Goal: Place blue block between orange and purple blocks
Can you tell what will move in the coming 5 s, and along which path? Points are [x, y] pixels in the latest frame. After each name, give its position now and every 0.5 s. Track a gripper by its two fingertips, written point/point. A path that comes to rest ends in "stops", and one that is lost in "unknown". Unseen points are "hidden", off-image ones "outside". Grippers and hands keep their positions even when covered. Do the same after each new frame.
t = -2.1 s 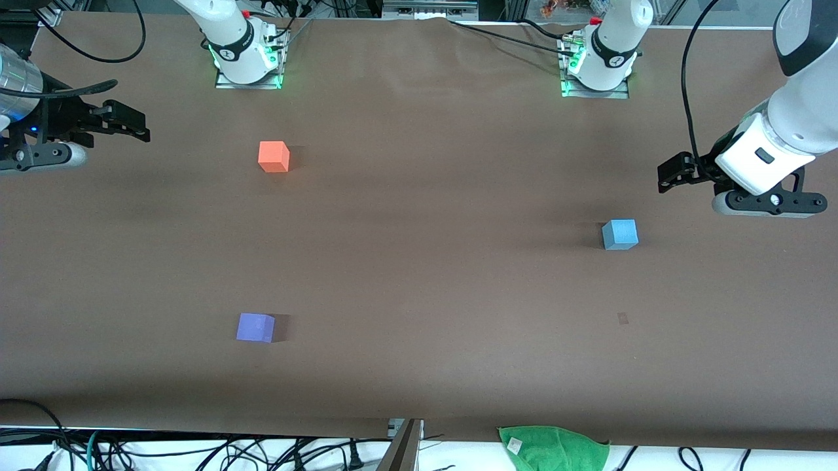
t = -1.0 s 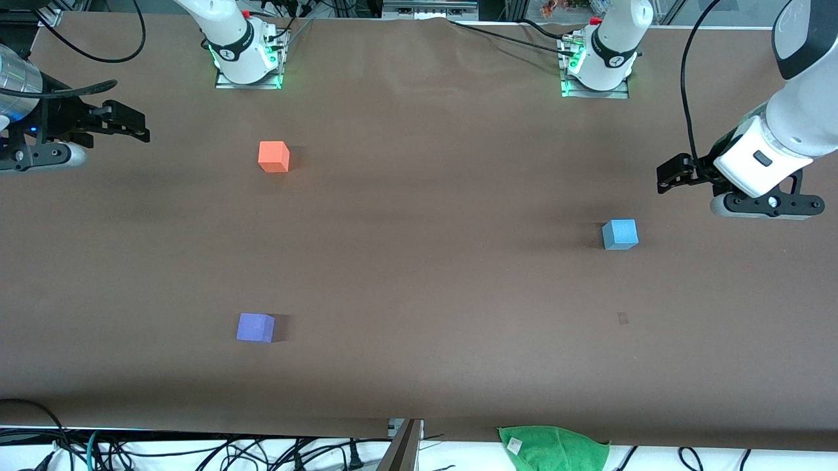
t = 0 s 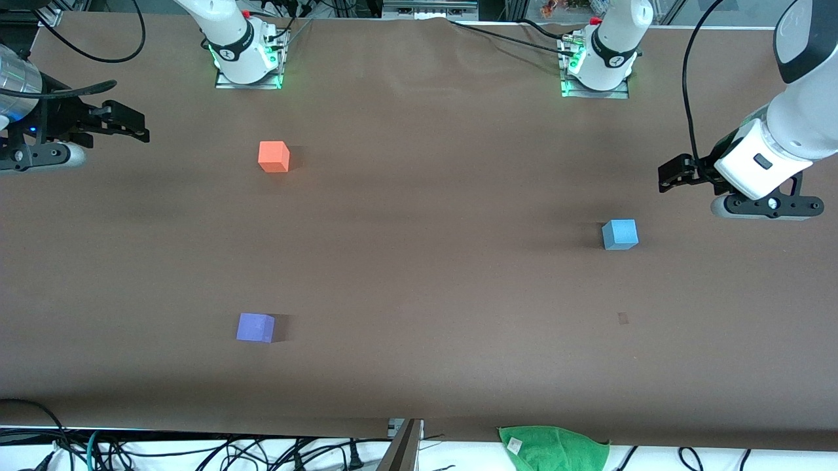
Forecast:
robot's left gripper: [662, 187]/[713, 189] [657, 195]/[706, 196] [650, 211]/[695, 212] [631, 257]/[670, 258] [609, 240]/[645, 242] [600, 236]/[634, 238] [604, 236]/[639, 238] [602, 230]/[629, 232] [606, 231]/[627, 232] [549, 205]/[571, 210] [440, 200]/[460, 203]
robot's right gripper: [95, 143]/[146, 138] [95, 143]/[146, 138] [94, 143]/[146, 138] [94, 143]/[146, 138] [94, 143]/[145, 139] [94, 143]/[145, 139] [94, 143]/[145, 139] [94, 143]/[145, 139] [94, 143]/[145, 139] [94, 148]/[145, 143] [101, 167]/[151, 162]

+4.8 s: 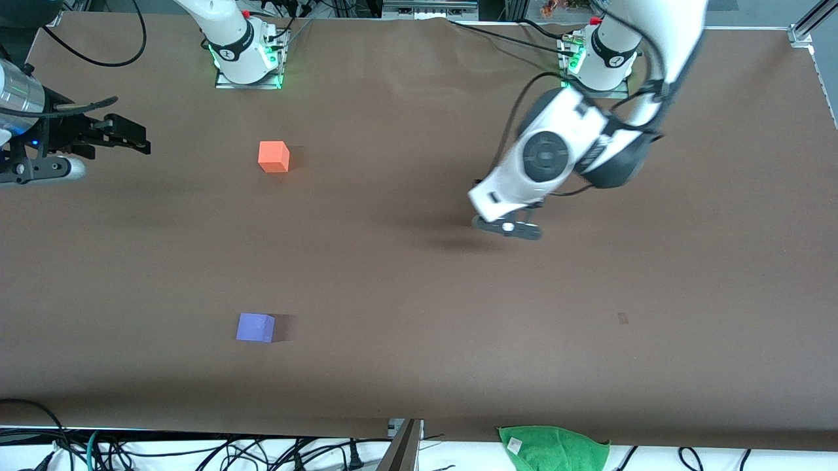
robot's left gripper: [487, 198]/[508, 203] [415, 202]/[434, 204] [409, 207]/[438, 208] [425, 203]/[464, 200] [534, 193]/[582, 187] [637, 210]/[687, 200] [688, 197]/[739, 199] [682, 176]/[733, 178] [675, 178]/[726, 181] [667, 179]/[720, 184] [677, 186]/[730, 187]
robot's right gripper: [97, 154]/[147, 150] [108, 175]/[157, 170] [129, 188]/[176, 182] [183, 202]/[229, 195] [276, 213]/[320, 210] [363, 211]/[401, 217] [395, 212]/[430, 217] [404, 206]/[439, 211] [404, 209]/[438, 214] [408, 207]/[440, 211] [413, 210]/[433, 213]

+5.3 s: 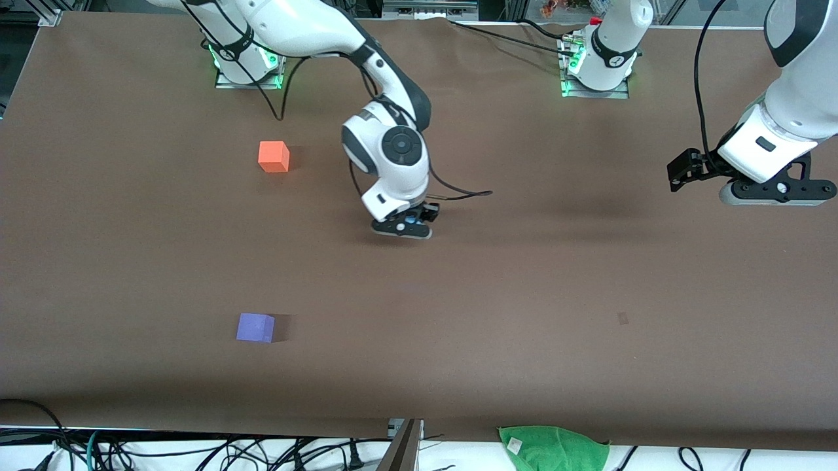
blue block: [410, 215] [335, 230] [281, 234] [263, 234] stops
robot's left gripper: [674, 186]/[726, 187] [673, 188]/[725, 189] [671, 193]/[724, 194] [666, 193]/[718, 192] [665, 193]/[717, 192] [664, 193]/[717, 192] [667, 193]/[720, 193] [664, 193]/[716, 193] [656, 195]/[707, 196] stops
robot's right gripper: [396, 220]/[416, 223] [315, 233]/[338, 235] [257, 233]/[279, 235] [250, 239]/[270, 240] [252, 236]/[272, 237] [254, 234]/[273, 234] [246, 235]/[278, 235] [219, 233]/[259, 229] [174, 209]/[220, 204] [128, 176]/[178, 171] [118, 157]/[170, 150]

